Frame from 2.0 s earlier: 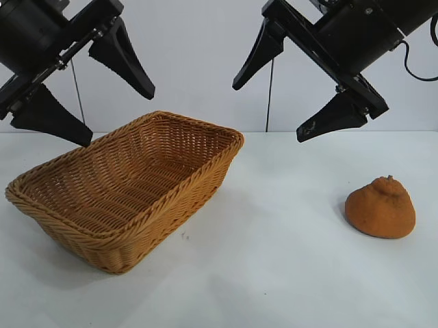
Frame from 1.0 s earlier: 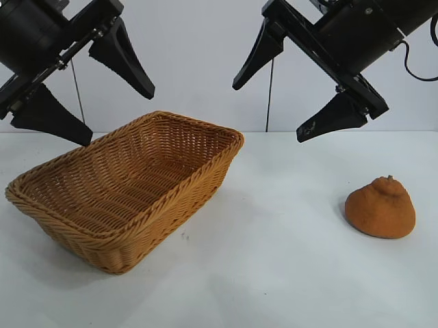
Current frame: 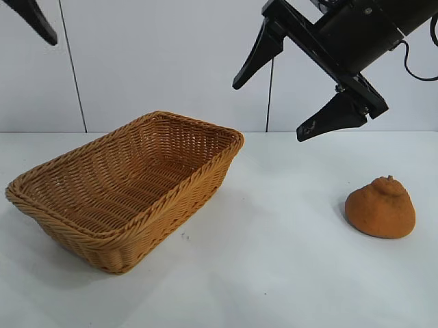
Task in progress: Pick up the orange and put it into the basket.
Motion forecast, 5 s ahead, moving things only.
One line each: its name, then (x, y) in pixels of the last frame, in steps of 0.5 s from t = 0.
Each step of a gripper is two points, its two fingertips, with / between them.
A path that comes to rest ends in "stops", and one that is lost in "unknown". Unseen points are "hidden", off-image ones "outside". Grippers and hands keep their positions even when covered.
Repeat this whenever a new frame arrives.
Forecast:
brown wicker basket: (126, 190) (126, 190) (126, 190) (129, 190) (134, 191) (150, 188) (167, 185) (192, 203) (198, 212) stops
left gripper: (55, 44)/(0, 90) (48, 102)/(0, 148) (68, 161)/(0, 213) (73, 203)/(22, 248) (64, 221)/(53, 244) (71, 208)/(61, 222) (79, 193)/(66, 197) (99, 199)/(83, 199) (109, 210)/(91, 211) (138, 156)/(75, 177) (72, 85)/(12, 96)

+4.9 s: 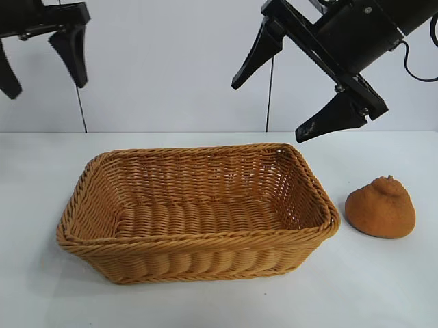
plush orange: (380, 208) (380, 208) (380, 208) (380, 208) (380, 208) (380, 208) (380, 208) (384, 187) (392, 146) (401, 102) (282, 105)
left gripper: (81, 87)/(14, 98) (21, 76)/(1, 84) outside outside outside outside outside outside outside outside outside
right gripper: (233, 88)/(298, 141) (233, 88)/(298, 141) (233, 90)/(298, 143) (252, 87)/(320, 130) (288, 82)/(363, 105) (358, 85)/(434, 105) (373, 128)/(437, 143) (371, 168)/(432, 177) (386, 139)/(421, 136) (398, 100)/(419, 91) (279, 103)/(300, 92)

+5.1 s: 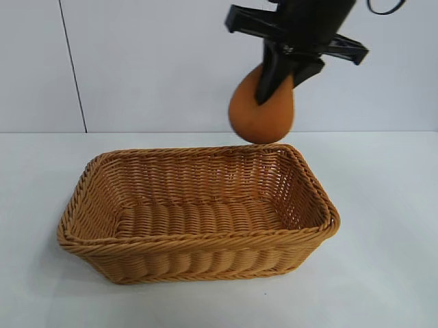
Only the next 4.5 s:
plush orange: (262, 105) (201, 152) (205, 203) (207, 209) stops
right gripper: (259, 104)/(280, 93) (200, 153)/(219, 142) (196, 184)/(231, 175) (184, 156)/(248, 153) (262, 120)/(327, 119) (344, 84)/(409, 85) (388, 92)/(437, 94) (422, 122)/(437, 124) outside outside

